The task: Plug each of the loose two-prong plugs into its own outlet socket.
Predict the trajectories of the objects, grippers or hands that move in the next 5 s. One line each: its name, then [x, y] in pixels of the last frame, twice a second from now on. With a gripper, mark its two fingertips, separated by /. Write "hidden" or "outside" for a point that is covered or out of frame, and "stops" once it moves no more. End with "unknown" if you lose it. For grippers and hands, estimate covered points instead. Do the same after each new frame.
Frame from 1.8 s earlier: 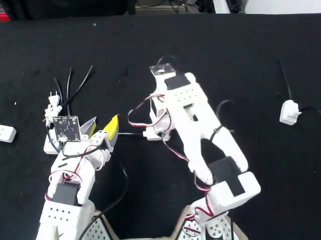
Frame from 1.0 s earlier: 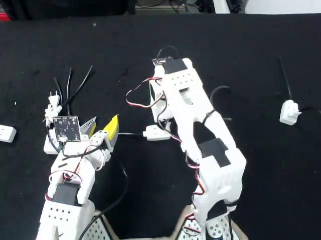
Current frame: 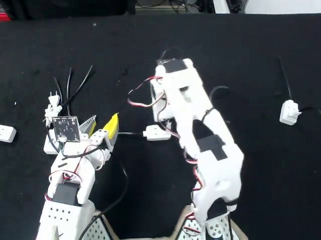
white outlet socket with black cord: [157, 133] [156, 133] [156, 133] [156, 133] [156, 133] [181, 113] [222, 80] [251, 88] [258, 93] [265, 98] [268, 102]
right gripper: [165, 127]/[174, 124] [163, 128]/[172, 125] [162, 128]/[172, 125] [160, 133]/[167, 125] [159, 137]/[164, 126] [184, 118]/[191, 111] [224, 85]/[235, 84] [252, 90]/[263, 92] [259, 95]/[270, 97] [266, 100]/[277, 103] [269, 95]/[284, 100]

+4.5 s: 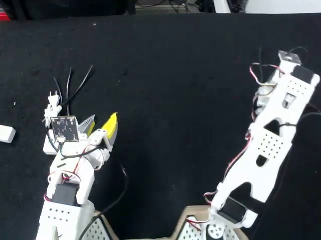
white outlet socket with black cord: [265, 98] [268, 102] [269, 105] stops
left gripper: [95, 115]/[117, 113] [95, 115]/[117, 113] [95, 115]/[117, 113] [95, 115]/[117, 113] [95, 115]/[117, 113] [64, 111]/[89, 106] [54, 110]/[77, 111] [36, 116]/[55, 117] [14, 125]/[27, 124] [0, 133]/[10, 126] [0, 137]/[11, 123]
right gripper: [266, 100]/[277, 103] [269, 95]/[284, 100] [272, 70]/[290, 75] [219, 88]/[237, 88] [167, 107]/[184, 102] [160, 139]/[173, 131] stops

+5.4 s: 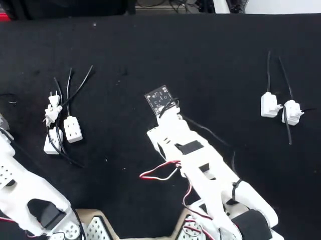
white outlet socket with black cord: [3, 134] hidden [54, 122] [101, 133] [110, 141] [112, 143] [113, 143] [115, 143] [125, 143] [149, 140] [150, 136]
left gripper: [1, 137]/[9, 128] [7, 126]/[13, 117] [48, 119]/[61, 114] [93, 131]/[110, 130] [93, 131]/[110, 130] [92, 140]/[106, 139] [95, 136]/[108, 134] [98, 133]/[112, 131] [108, 145]/[120, 144] [134, 138]/[145, 136] [110, 122]/[125, 116]
right gripper: [160, 139]/[173, 132] [165, 136]/[178, 130] [172, 133]/[186, 128] [180, 130]/[195, 126] [180, 130]/[195, 126] [180, 130]/[195, 126] [186, 128]/[201, 125] [192, 127]/[207, 125] [195, 125]/[210, 124] [209, 121]/[224, 122] [209, 121]/[224, 122]

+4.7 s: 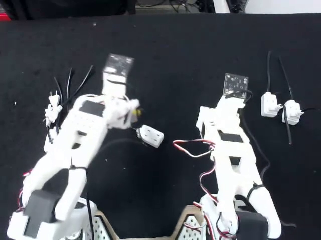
white two-prong plug with black cord: [53, 113] [53, 113] [53, 113] [53, 113] hidden hidden [52, 114] hidden hidden hidden [41, 109]
left gripper: [125, 123]/[137, 120] [100, 121]/[117, 114] [94, 121]/[114, 111] [87, 126]/[110, 115] [76, 146]/[100, 142] [63, 136]/[82, 131] [50, 127]/[65, 120] [45, 122]/[57, 115] [46, 120]/[55, 113] [39, 121]/[48, 116] [30, 123]/[39, 119]

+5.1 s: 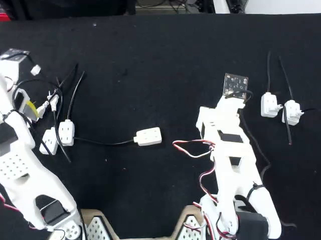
white two-prong plug with black cord: hidden hidden hidden [16, 110] [21, 106] [23, 106] hidden hidden hidden hidden [166, 146]
left gripper: [29, 124]/[38, 120] [33, 124]/[44, 120] [15, 127]/[29, 127] [9, 125]/[18, 124] [20, 114]/[28, 110] [21, 113]/[29, 108] [25, 115]/[33, 110] [29, 117]/[38, 112] [91, 127]/[99, 123] [155, 140]/[165, 137] [138, 139]/[151, 137]
right gripper: [209, 121]/[224, 122] [209, 121]/[224, 122] [209, 121]/[224, 122] [209, 121]/[224, 122] [209, 121]/[224, 122] [209, 121]/[224, 122] [211, 120]/[226, 121] [212, 118]/[227, 120] [226, 130]/[240, 133] [235, 144]/[250, 148] [219, 146]/[234, 147]

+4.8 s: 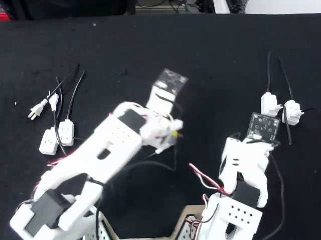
white outlet socket with black cord: hidden [148, 136] [148, 136] [148, 136] [146, 137] [142, 139] [139, 140] stops
white outlet socket with black cord: [50, 141] hidden [50, 141] [50, 141] [47, 141] [43, 141] [40, 141] stops
white outlet socket with black cord: [66, 133] hidden [66, 133] [66, 133] [64, 133] [61, 133] [58, 133] stops
white two-prong plug with black cord: [165, 146] [167, 147] [167, 147] hidden hidden hidden hidden hidden hidden [172, 149] hidden
left gripper: [161, 145]/[174, 143] [102, 130]/[116, 127] [102, 133]/[115, 131] stops
right gripper: [231, 145]/[246, 149] [201, 146]/[216, 144] [172, 150]/[187, 144] [164, 151]/[177, 144] [171, 146]/[181, 139] [179, 139]/[187, 131] [188, 133]/[194, 124] [185, 138]/[190, 129] [178, 145]/[185, 137] [173, 151]/[181, 144] [176, 151]/[183, 144]

